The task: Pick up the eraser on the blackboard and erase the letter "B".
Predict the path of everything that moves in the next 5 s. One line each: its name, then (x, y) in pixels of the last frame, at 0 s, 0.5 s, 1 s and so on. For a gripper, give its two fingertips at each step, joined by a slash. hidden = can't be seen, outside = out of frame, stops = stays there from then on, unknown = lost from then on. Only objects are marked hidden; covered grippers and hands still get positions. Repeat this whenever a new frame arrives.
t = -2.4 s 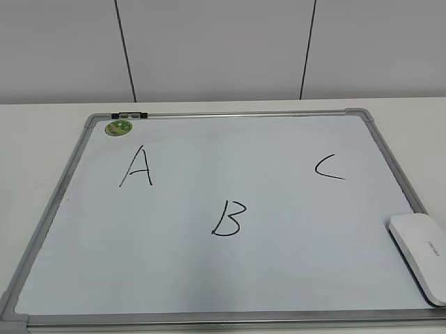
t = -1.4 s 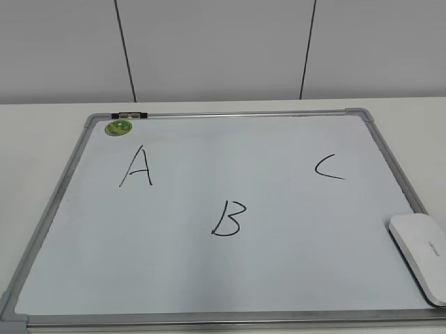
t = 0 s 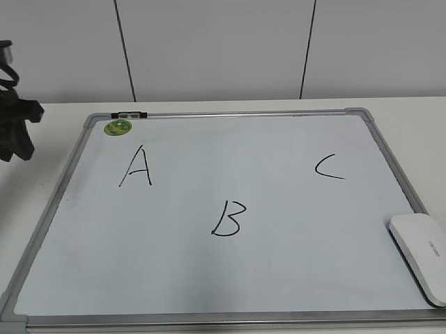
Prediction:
robot's left gripper: (65, 132)/(80, 133) (86, 142)/(100, 143) (91, 165)/(105, 166) (93, 173)/(106, 174) (100, 174)/(102, 174) stops
robot's right gripper: outside outside outside outside outside outside outside outside (426, 252)/outside (419, 251)/outside (407, 260)/outside

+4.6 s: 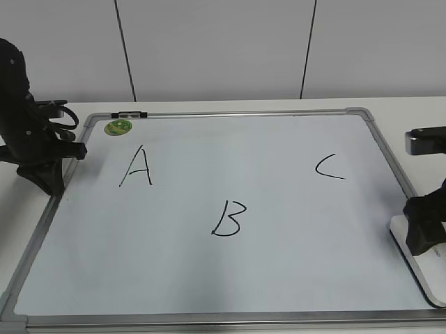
white eraser: (427, 257) (427, 257) (427, 257) (427, 259) (413, 248) (345, 218) (306, 213) (273, 211) (250, 217) (233, 226) (230, 227)
robot's right gripper: (415, 250)/outside (409, 262)/outside (404, 259)/outside (407, 258)/(444, 254) (397, 252)/(434, 252) (325, 211)/(359, 205) (262, 204)/(292, 193) (241, 210)/(271, 198) (237, 214)/(266, 201) (206, 231)/(235, 213) (201, 233)/(231, 216)

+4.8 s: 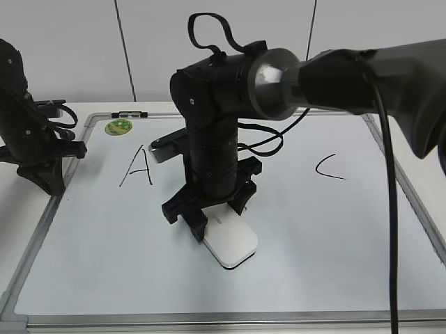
white eraser: (222, 232) (243, 219) (274, 193) (312, 168) (349, 173) (386, 178) (404, 184) (397, 188) stops
robot's left gripper: (104, 174)/(106, 174) (104, 173)/(106, 173) (104, 173)/(106, 173) (104, 173)/(106, 173) (104, 173)/(106, 173) (104, 173)/(106, 173) (104, 173)/(106, 173) (104, 173)/(106, 173) (104, 173)/(106, 173) (86, 160)/(107, 162) (70, 152)/(97, 155)
robot's right gripper: (196, 238)/(225, 219) (212, 226)/(243, 213) (259, 200)/(289, 190) (293, 155)/(325, 147) (374, 173)/(408, 172) (390, 184)/(424, 182) (384, 175)/(416, 173) (377, 189)/(409, 187) (373, 176)/(413, 174) (373, 149)/(413, 148) (374, 142)/(409, 143)

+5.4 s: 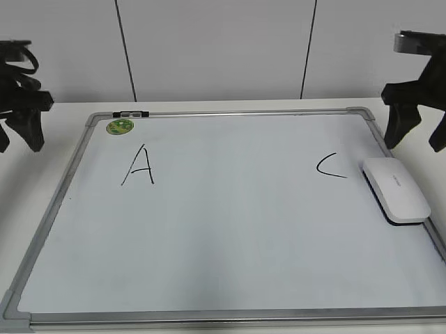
robot's left gripper: (63, 127)/(90, 129) (30, 141)/(57, 144) outside outside outside outside outside outside outside outside outside
robot's right gripper: (391, 145)/(429, 147) (383, 143)/(423, 143) (415, 210)/outside outside outside outside outside outside outside outside outside

